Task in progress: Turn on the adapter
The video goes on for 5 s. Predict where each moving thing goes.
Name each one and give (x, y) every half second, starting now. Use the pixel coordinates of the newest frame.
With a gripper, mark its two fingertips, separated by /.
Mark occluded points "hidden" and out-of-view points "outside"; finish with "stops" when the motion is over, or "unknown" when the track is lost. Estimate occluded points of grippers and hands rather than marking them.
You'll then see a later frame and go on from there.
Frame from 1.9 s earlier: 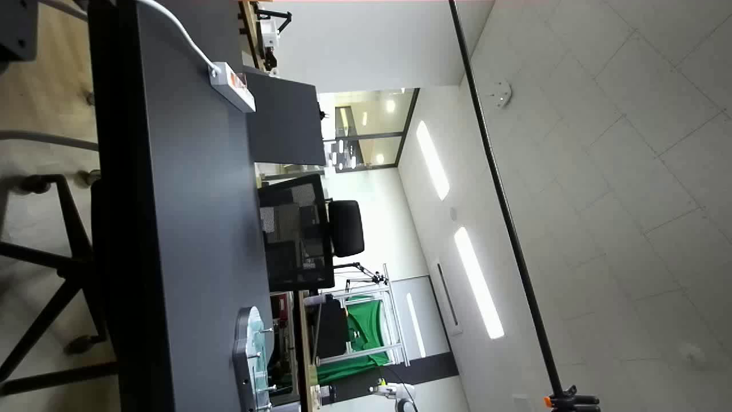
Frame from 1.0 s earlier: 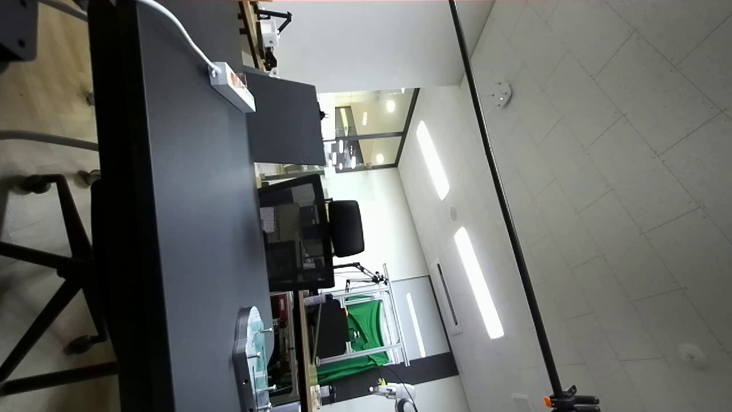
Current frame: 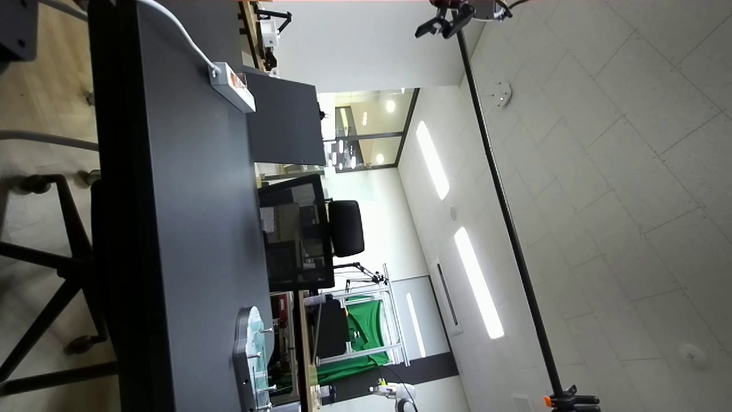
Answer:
black two-finger gripper: (405, 0)/(416, 34) (371, 50)/(381, 78) (361, 70)/(364, 80) (360, 72)/(361, 80) (358, 77)/(358, 84) (322, 76)/(324, 82) (286, 77)/(287, 81) (279, 80)/(280, 85) (274, 79)/(275, 84) (258, 74)/(258, 79) (243, 74)/(243, 78)

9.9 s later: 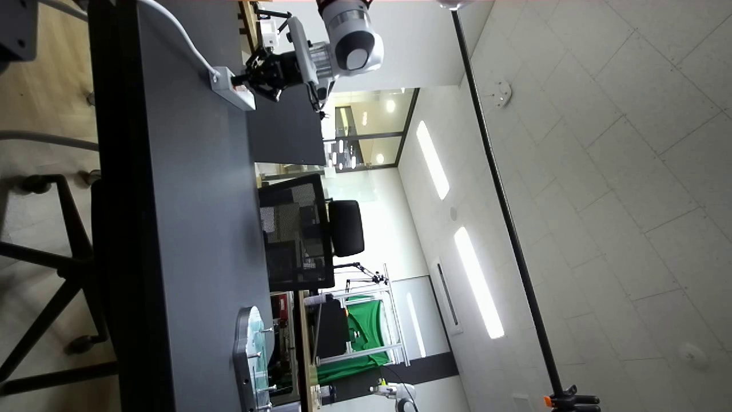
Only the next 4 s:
black two-finger gripper: (230, 79)/(231, 84) (231, 79)/(232, 84) (231, 79)/(231, 84) (232, 77)/(231, 82) (231, 71)/(229, 76) (235, 74)/(232, 79) (255, 74)/(251, 84) (274, 74)/(271, 88) (292, 74)/(287, 92)

